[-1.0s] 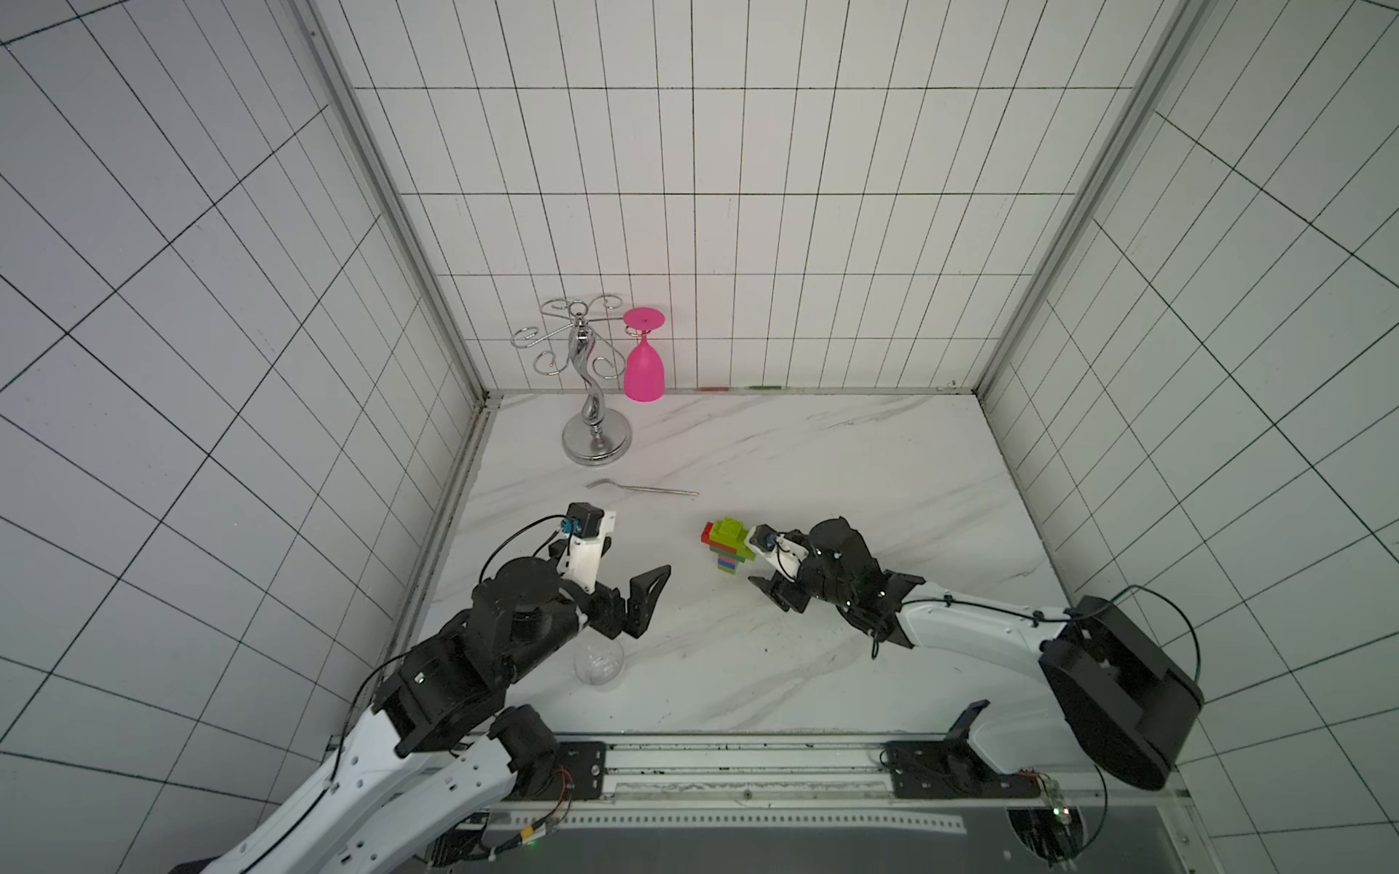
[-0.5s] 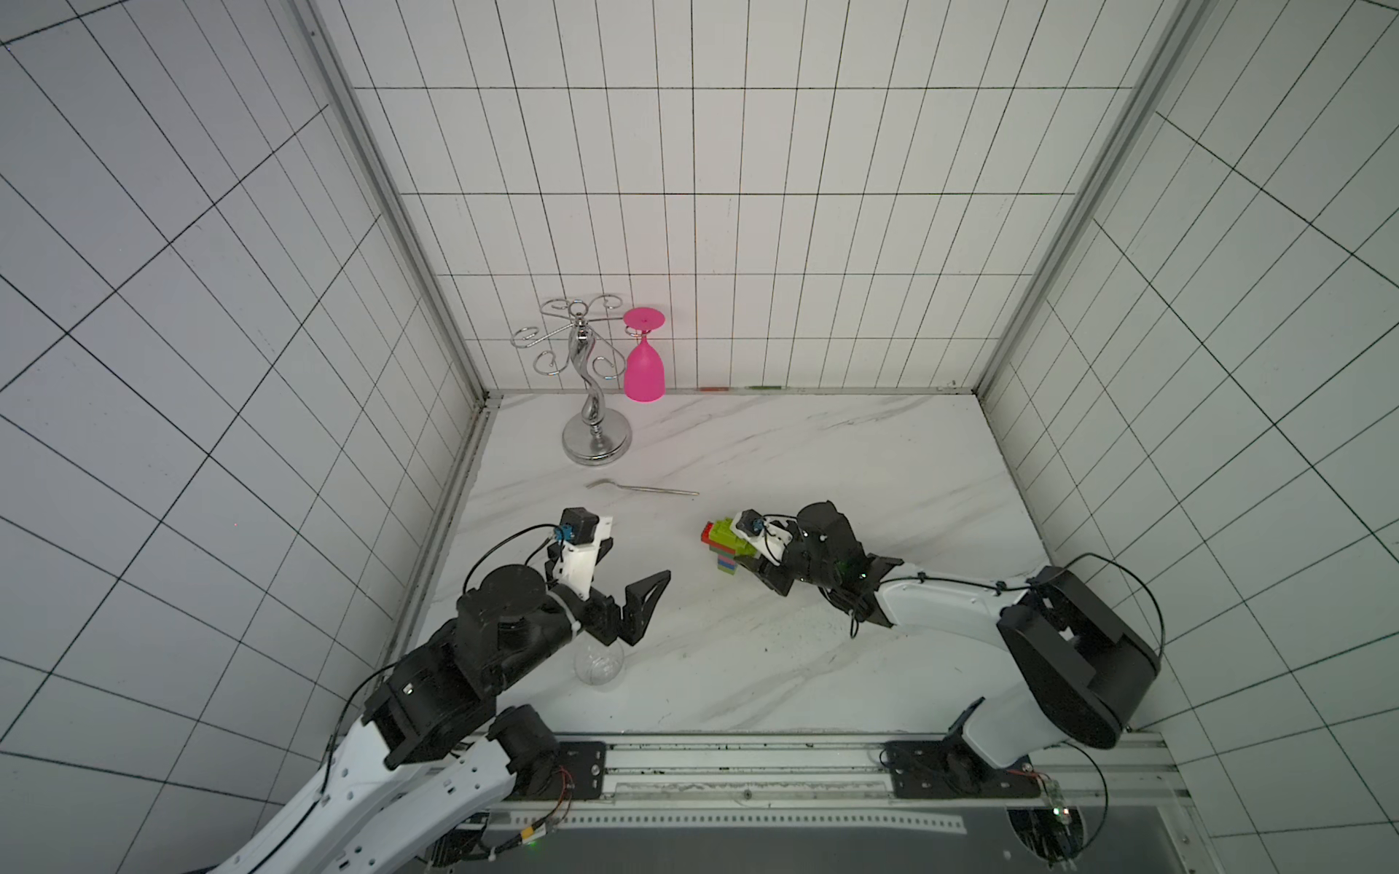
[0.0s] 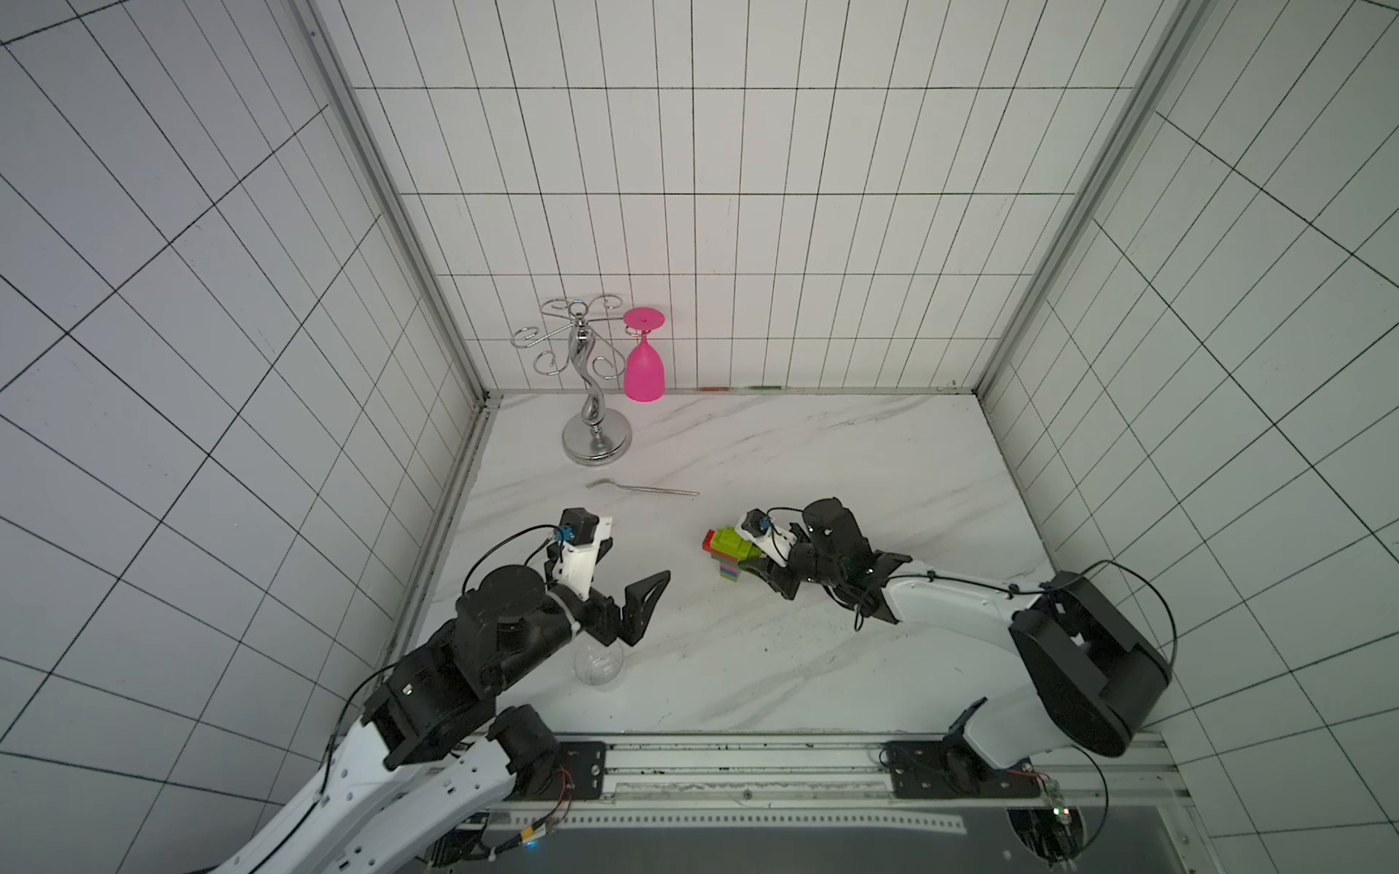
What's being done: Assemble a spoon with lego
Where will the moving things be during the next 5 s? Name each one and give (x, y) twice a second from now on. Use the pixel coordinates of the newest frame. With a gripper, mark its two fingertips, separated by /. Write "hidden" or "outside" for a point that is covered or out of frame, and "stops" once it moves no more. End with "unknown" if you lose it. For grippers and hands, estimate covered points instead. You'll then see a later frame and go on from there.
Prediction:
multicolored lego assembly: (730, 551) (732, 568) (733, 577) (734, 587) (736, 592) stops
robot's left gripper: (614, 543)/(666, 575) (608, 543)/(661, 575) (608, 544)/(660, 576) (608, 544)/(661, 576) (606, 544)/(659, 577) (605, 543)/(658, 576) (606, 546)/(658, 578) (604, 543)/(657, 574) (588, 532)/(645, 557) (488, 518)/(541, 495) (486, 519)/(534, 495)
robot's right gripper: (739, 562)/(747, 546) (746, 570)/(753, 560) (743, 583)/(751, 579) (740, 586)/(748, 583) (741, 585)/(756, 582) (746, 578)/(777, 569) (797, 528)/(842, 505) (907, 525)/(960, 534) (895, 503)/(946, 508) stops

